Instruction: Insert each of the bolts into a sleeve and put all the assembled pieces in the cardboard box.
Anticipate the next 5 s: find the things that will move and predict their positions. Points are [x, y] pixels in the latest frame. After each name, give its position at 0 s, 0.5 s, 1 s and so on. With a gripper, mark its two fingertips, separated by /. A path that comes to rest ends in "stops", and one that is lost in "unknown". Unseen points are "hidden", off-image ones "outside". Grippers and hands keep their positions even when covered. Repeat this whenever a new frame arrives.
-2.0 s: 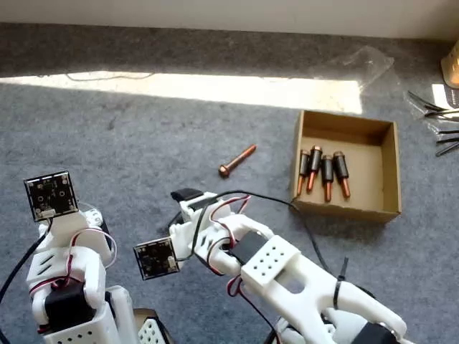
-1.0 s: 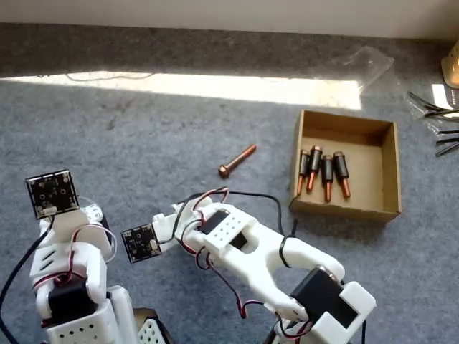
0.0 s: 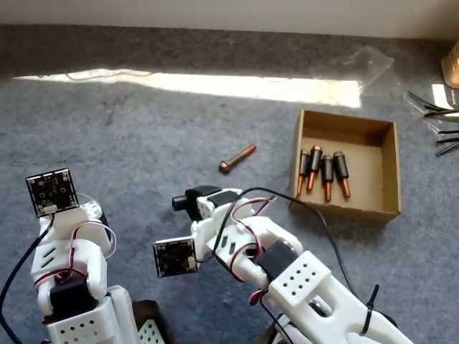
black sleeve: [184, 203] [190, 212] hidden hidden hidden hidden hidden hidden [199, 231] stops
right gripper: [188, 211]/[187, 192] [194, 221]/[194, 202] [195, 235]/[195, 218] [196, 247]/[196, 231] [195, 248]/[195, 231] [195, 247]/[195, 229] [193, 244]/[195, 218] [191, 237]/[198, 200] [190, 228]/[205, 180] [191, 225]/[210, 178] [194, 227]/[211, 186]

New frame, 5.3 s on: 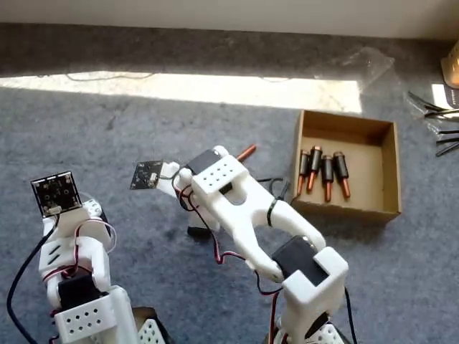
black sleeve: [199, 231] [196, 236] [196, 236] hidden hidden hidden hidden hidden [190, 256] [189, 254] hidden
right gripper: [195, 228]/[212, 190] [193, 231]/[207, 198] [190, 226]/[204, 193] [190, 239]/[202, 210] [191, 250]/[200, 225] [190, 256]/[197, 236] [190, 262]/[194, 246] [189, 262]/[193, 247] [188, 262]/[192, 248] [187, 260]/[192, 246] [193, 240]/[199, 227]

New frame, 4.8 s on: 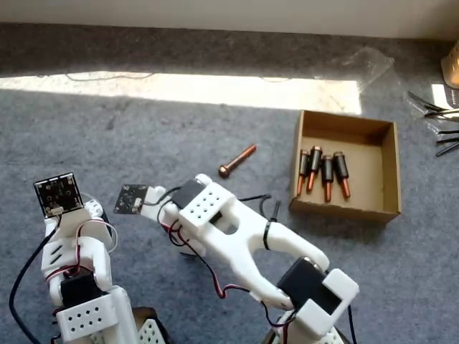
black sleeve: [190, 251] hidden [240, 187] [276, 190] [282, 192] [287, 194] [297, 187] stops
left gripper: [88, 214]/[97, 214] [87, 213]/[96, 213] [92, 207]/[100, 208] [102, 201]/[111, 202] [108, 200]/[116, 202] [115, 198]/[122, 201] [128, 189]/[136, 193] [174, 179]/[180, 185] [211, 171]/[217, 179] [223, 158]/[232, 170] [225, 158]/[236, 171]
right gripper: [188, 257]/[193, 243] [202, 216]/[212, 203] [235, 194]/[250, 182] [269, 198]/[285, 189] [274, 200]/[290, 192] [278, 201]/[296, 194] [288, 193]/[306, 190] stops

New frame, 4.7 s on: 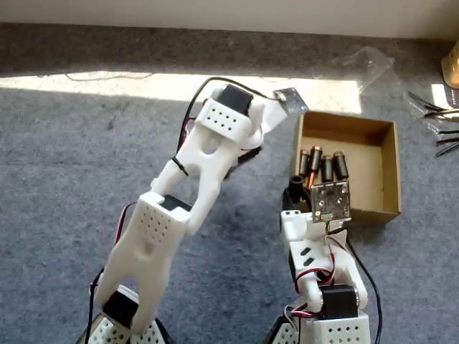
copper bolt: [237, 161] [237, 161] hidden hidden hidden [189, 135] [179, 144] [167, 153] [159, 169] [167, 190] [171, 202]
left gripper: [227, 154]/[237, 167] [224, 160]/[235, 174] [225, 163]/[236, 175] [230, 164]/[237, 172] [216, 149]/[222, 155] [190, 144]/[198, 146] [173, 154]/[182, 156] [158, 161]/[165, 166] [144, 168]/[147, 180] [154, 185]/[153, 196] [158, 197]/[157, 208]

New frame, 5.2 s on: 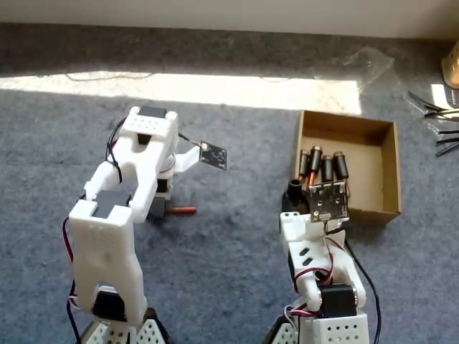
left gripper: [157, 206]/[156, 217] [158, 206]/[157, 217] [158, 204]/[157, 219] [164, 173]/[171, 189] [161, 167]/[176, 176] [158, 164]/[179, 167] [154, 172]/[174, 170] [152, 195]/[170, 189] [151, 206]/[167, 198] [150, 213]/[163, 202] [149, 219]/[160, 206]

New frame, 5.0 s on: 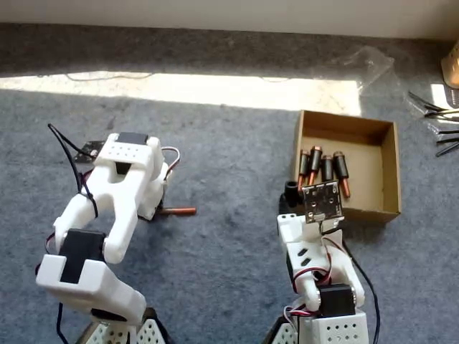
copper bolt: [171, 211] [171, 210] [170, 210] [166, 215] [164, 212] [152, 200] [145, 197] [149, 201] stops
black sleeve: [291, 191] [291, 191] [291, 191] [291, 191] [291, 191] [291, 191] [291, 191] [278, 186] [249, 179] [225, 183] [229, 173]
left gripper: [149, 219]/[160, 206] [152, 215]/[159, 204] [153, 213]/[159, 203] [153, 213]/[160, 206] [151, 209]/[159, 203] [145, 190]/[156, 190] [143, 188]/[153, 192] [147, 192]/[156, 196] stops
right gripper: [283, 196]/[301, 193] [283, 196]/[301, 193] [283, 196]/[301, 193] [283, 196]/[301, 193] [283, 196]/[301, 193] [283, 196]/[301, 193] [283, 196]/[301, 193] [270, 190]/[287, 186] [241, 183]/[257, 176] [218, 187]/[234, 179] [222, 177]/[238, 169]

